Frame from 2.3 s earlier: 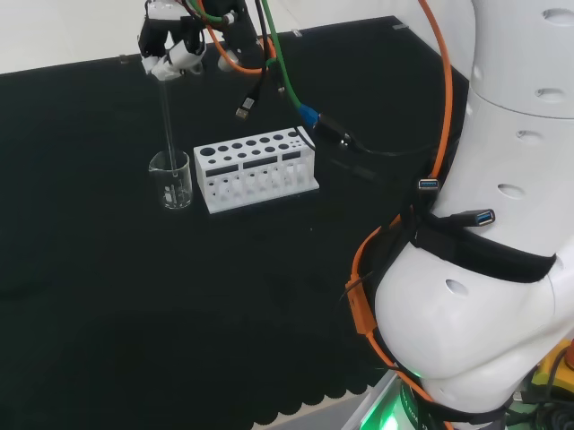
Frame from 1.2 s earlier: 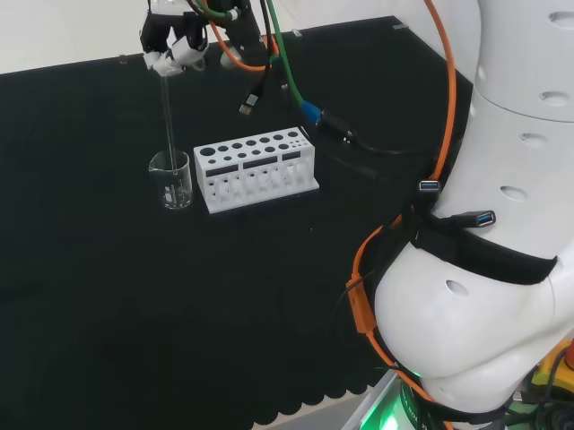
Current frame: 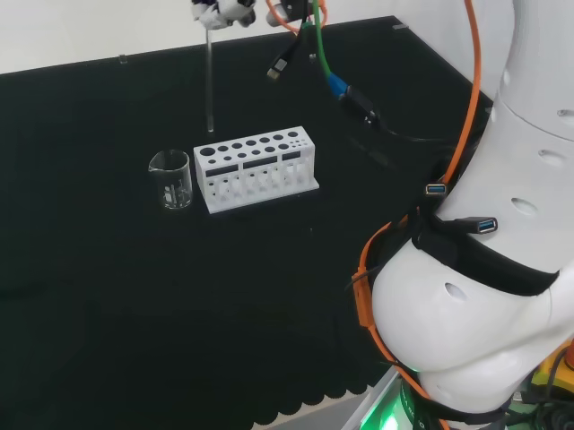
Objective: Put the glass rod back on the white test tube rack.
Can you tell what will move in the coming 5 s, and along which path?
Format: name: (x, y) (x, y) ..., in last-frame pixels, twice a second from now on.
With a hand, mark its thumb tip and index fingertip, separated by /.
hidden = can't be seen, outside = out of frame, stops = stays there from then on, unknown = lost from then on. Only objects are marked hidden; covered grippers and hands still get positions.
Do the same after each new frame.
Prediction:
clear glass rod: (209, 76) (243, 64) (263, 60) (291, 60) (299, 66) (306, 67) (313, 67) (305, 68) (296, 68) (291, 72) (294, 77)
five-fingered robot hand: (210, 22)/(200, 16) (246, 12)/(237, 6) (267, 8)/(258, 3) (299, 8)/(290, 3) (307, 15)/(299, 9) (314, 16)/(306, 10) (322, 17)/(314, 11) (312, 17)/(304, 11) (303, 17)/(294, 11) (297, 21)/(288, 15) (300, 27)/(291, 21)

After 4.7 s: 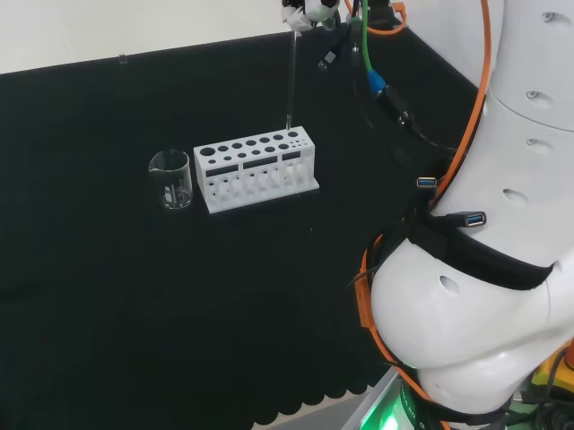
clear glass rod: (291, 75) (295, 79) (300, 87) (297, 91) (294, 94) (293, 97) (297, 108) (297, 112) stops
five-fingered robot hand: (298, 25)/(289, 19) (301, 29)/(293, 22) (309, 38)/(300, 31) (305, 42)/(295, 35) (300, 45)/(291, 39) (297, 47)/(287, 40) (305, 58)/(295, 53) (303, 60)/(292, 53) (301, 62)/(290, 54) (300, 64)/(287, 55) (300, 56)/(283, 38)

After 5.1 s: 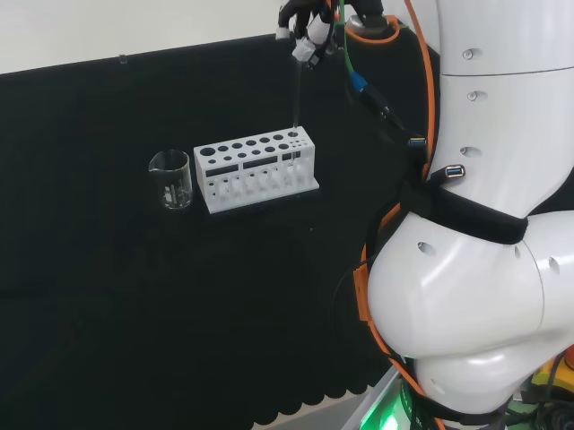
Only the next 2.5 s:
five-fingered robot hand: (300, 55)/(283, 35) (295, 71)/(280, 47) (299, 67)/(283, 43) (302, 60)/(288, 37) (306, 50)/(293, 27) (310, 43)/(297, 20)

